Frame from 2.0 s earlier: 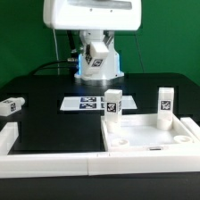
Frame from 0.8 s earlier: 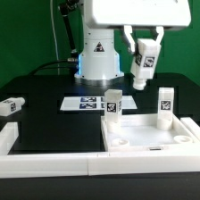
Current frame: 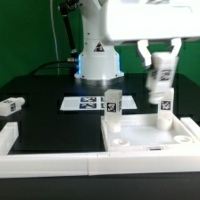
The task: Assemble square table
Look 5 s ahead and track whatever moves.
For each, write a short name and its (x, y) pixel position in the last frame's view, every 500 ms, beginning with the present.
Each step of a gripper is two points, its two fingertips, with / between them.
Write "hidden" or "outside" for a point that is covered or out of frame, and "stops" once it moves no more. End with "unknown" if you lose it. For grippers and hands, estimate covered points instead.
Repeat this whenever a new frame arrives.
white table leg: (162, 77) (169, 82) (172, 89) (169, 96) (174, 104) (181, 111) (185, 115) (185, 119) (186, 121) stops
gripper: (150, 69)/(164, 68) (160, 80)/(176, 76) (161, 81)/(178, 77) (154, 89)/(170, 88) (162, 94)/(178, 92) (171, 103)/(187, 102) (176, 107)/(192, 105) (176, 111)/(192, 110) (168, 112)/outside (167, 113)/outside (181, 104)/outside

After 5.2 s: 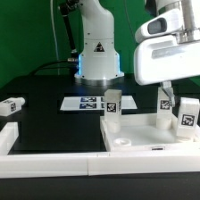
white table leg: (187, 121) (182, 121) (182, 121) (182, 121) (183, 120) (185, 120) (188, 123) stops
white square tabletop: (149, 134) (149, 134) (149, 134) (149, 134) (149, 133) (151, 134) (152, 136) stops
gripper: (180, 105)/outside (165, 104)/outside (163, 105)/(198, 101) (166, 116)/outside (176, 114)/(193, 113) (174, 114)/(191, 116) (180, 115)/(187, 119) (182, 114)/(189, 121) (182, 112)/outside (176, 116)/outside (184, 117)/outside

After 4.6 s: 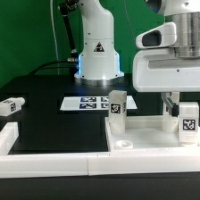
gripper: (179, 116)/outside (184, 116)/outside (189, 116)/(198, 120) (186, 117)/(196, 122) (179, 120)/outside (174, 122)/outside (182, 121)/(198, 121) (187, 119)/(195, 123) (185, 119)/(192, 125) (178, 122)/outside (169, 122)/outside

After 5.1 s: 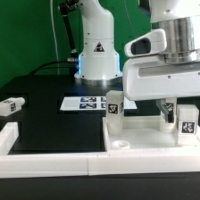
gripper: (172, 122)/outside (180, 121)/(197, 122) (188, 119)/(194, 125) (183, 117)/outside (174, 120)/outside (170, 122)/outside (179, 121)/(197, 122) (180, 119)/(188, 124) (183, 118)/(186, 124) (185, 117)/(184, 125) (180, 108)/(181, 121)

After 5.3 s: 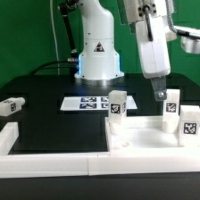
gripper: (160, 89)/(162, 98) (161, 90)/(163, 100) (123, 79)/(129, 83) (117, 82)/(135, 83) (57, 83)/(80, 81) (59, 84)/(82, 81) (30, 86)/(48, 86) (29, 90)/(48, 90) (16, 93)/(35, 94) (5, 97)/(24, 98) outside/(18, 102)

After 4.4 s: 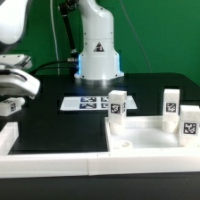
white table leg: (11, 106) (11, 106) (11, 106) (9, 106) (10, 102) (16, 84) (26, 75) (34, 68) (70, 71) (87, 70) (103, 85)
gripper: (9, 96)/(28, 97) outside/(18, 101) (0, 104)/(18, 105) (5, 105)/(13, 105) (5, 105)/(13, 105) (14, 81)/(24, 80) (24, 76)/(36, 75) (28, 70)/(42, 70) (64, 73)/(80, 73) (79, 71)/(95, 71) (104, 85)/(121, 85)

